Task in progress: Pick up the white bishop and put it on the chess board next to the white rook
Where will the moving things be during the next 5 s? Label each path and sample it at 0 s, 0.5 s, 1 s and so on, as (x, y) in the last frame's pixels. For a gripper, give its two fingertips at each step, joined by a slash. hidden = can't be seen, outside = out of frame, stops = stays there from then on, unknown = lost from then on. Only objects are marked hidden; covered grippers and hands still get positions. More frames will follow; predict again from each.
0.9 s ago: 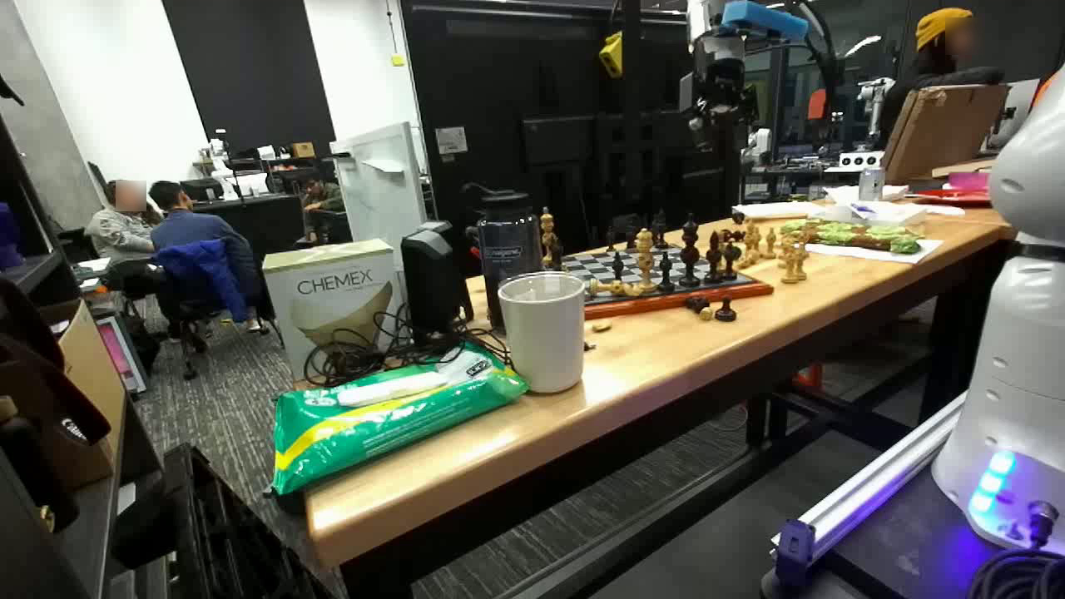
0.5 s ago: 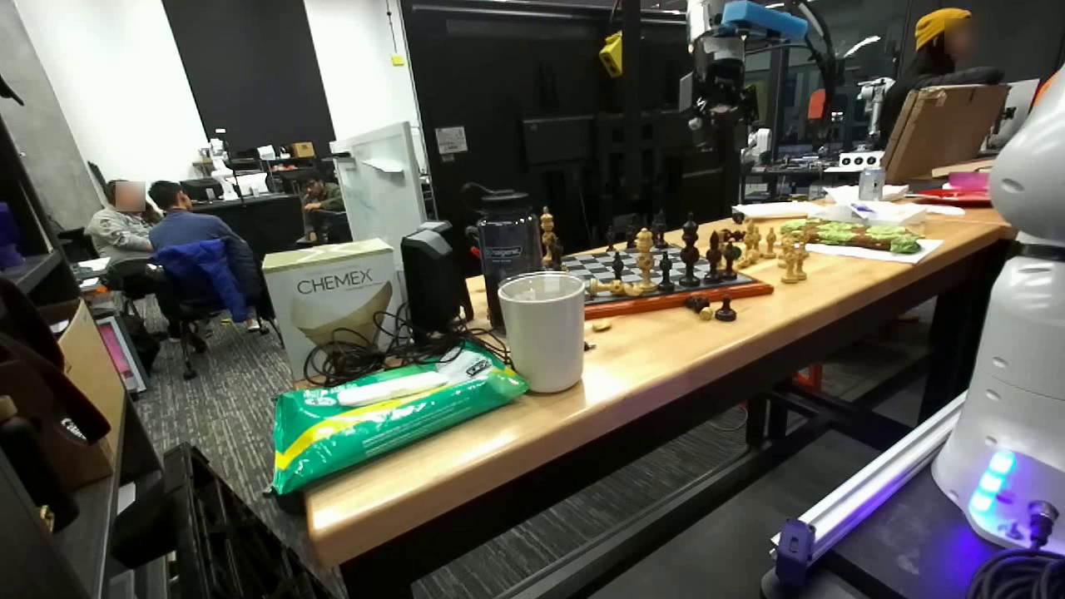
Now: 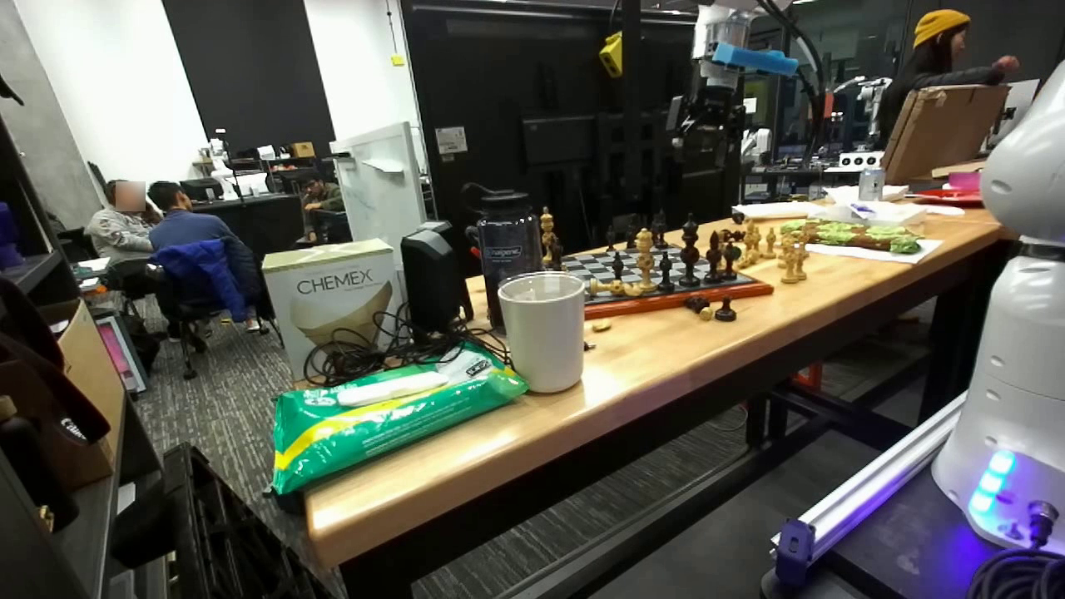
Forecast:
gripper: (718, 167)/(681, 164) (723, 165)/(685, 165) (734, 162)/(695, 163) (744, 163)/(704, 166) (758, 179)/(716, 183) (765, 182)/(722, 185) (780, 185)/(736, 187) (788, 193)/(743, 196) (783, 201)/(739, 201) (777, 212)/(735, 212) (775, 221)/(734, 222)

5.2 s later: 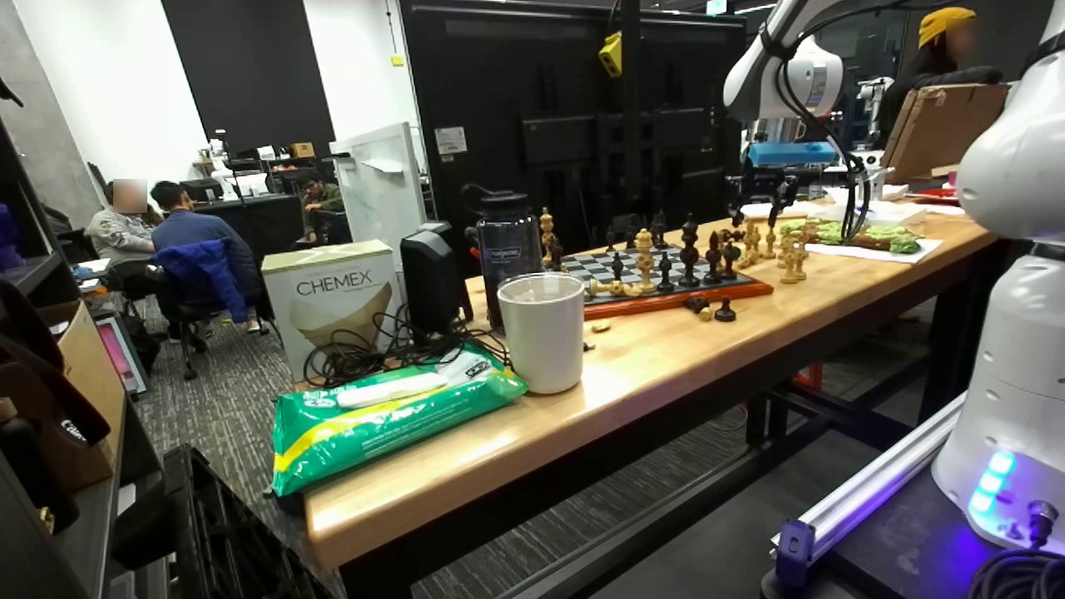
white wooden chess bishop: (752, 241) (752, 241) (751, 238) (733, 224) (715, 210) (709, 218) (706, 230) (702, 242) (701, 248) stops
gripper: (770, 226)/(736, 227) (756, 233)/(746, 233) (754, 225)/(746, 226) (744, 198)/(736, 199) (721, 192)/(714, 193) (709, 206)/(702, 207) (707, 218)/(701, 219) (705, 226)/(699, 227) (700, 235)/(695, 235) (703, 235)/(692, 236) (709, 227)/(685, 229)

